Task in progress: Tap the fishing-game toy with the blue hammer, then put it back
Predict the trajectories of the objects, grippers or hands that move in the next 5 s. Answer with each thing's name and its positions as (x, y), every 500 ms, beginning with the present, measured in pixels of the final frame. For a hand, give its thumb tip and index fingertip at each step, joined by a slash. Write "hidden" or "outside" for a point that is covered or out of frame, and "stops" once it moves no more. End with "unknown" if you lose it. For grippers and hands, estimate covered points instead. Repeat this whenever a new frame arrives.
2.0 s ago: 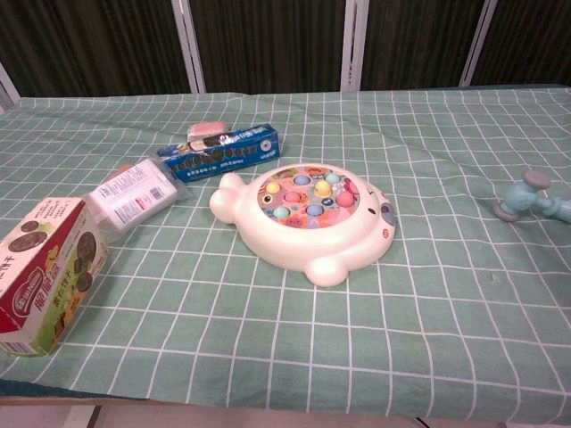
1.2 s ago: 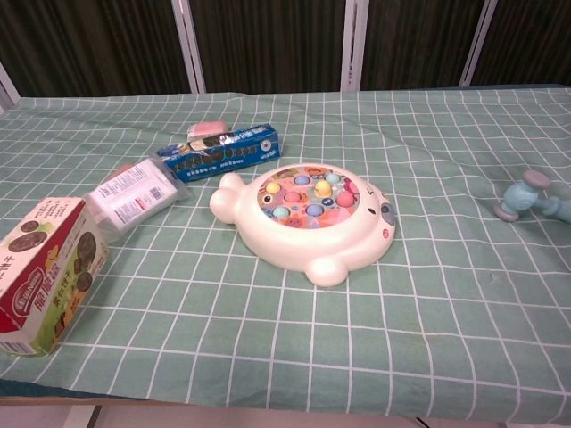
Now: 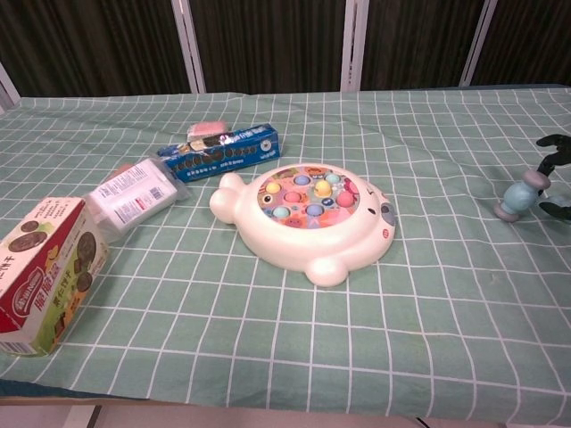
blue toy hammer: (551, 202) (551, 203) (554, 203) (555, 200) (556, 199) (558, 186) (528, 143) (433, 125) (375, 141) (365, 156) (361, 161)
right robot hand: (540, 205)/(540, 180) (538, 206)/(539, 184) (540, 207)/(543, 192) (541, 207)/(545, 193) (540, 206)/(545, 193) (543, 192)/(547, 179) (513, 149)/(517, 134) (418, 133)/(420, 116) (356, 148)/(357, 132) (347, 163)/(349, 148) (344, 169)/(346, 153)

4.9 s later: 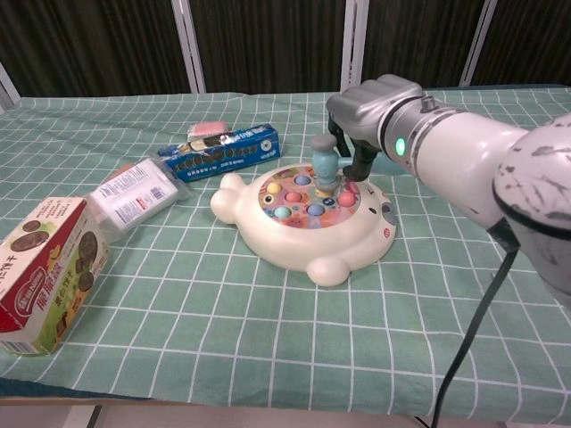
blue toy hammer: (360, 164) (364, 154) (394, 164) (394, 166) (422, 154) (493, 176) (524, 210) (525, 218) (527, 219) (533, 220) (537, 219)
right robot hand: (344, 171)/(345, 156) (346, 162)/(348, 146) (377, 171)/(377, 156) (376, 174)/(376, 158) (406, 162)/(408, 145) (478, 183)/(482, 166) (509, 215)/(514, 200) (508, 224)/(515, 207) (509, 226)/(518, 209) (517, 228)/(524, 206) (523, 227)/(526, 202)

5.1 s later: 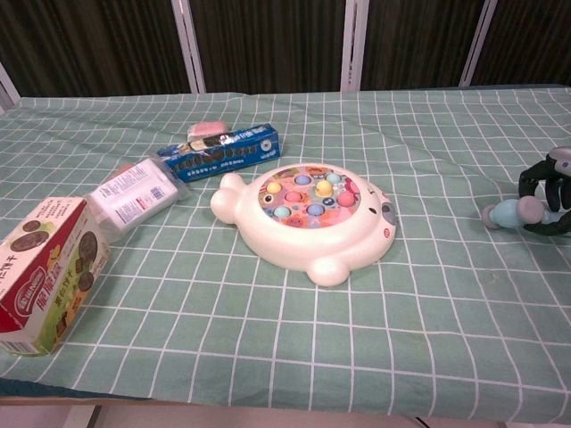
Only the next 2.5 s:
blue toy hammer: (538, 218) (542, 215) (544, 213) (545, 210) stops
right robot hand: (524, 226)/(526, 202) (529, 223)/(529, 196) (532, 218)/(529, 190) (533, 214)/(530, 185) (541, 211)/(537, 183) (569, 179)/(568, 145)

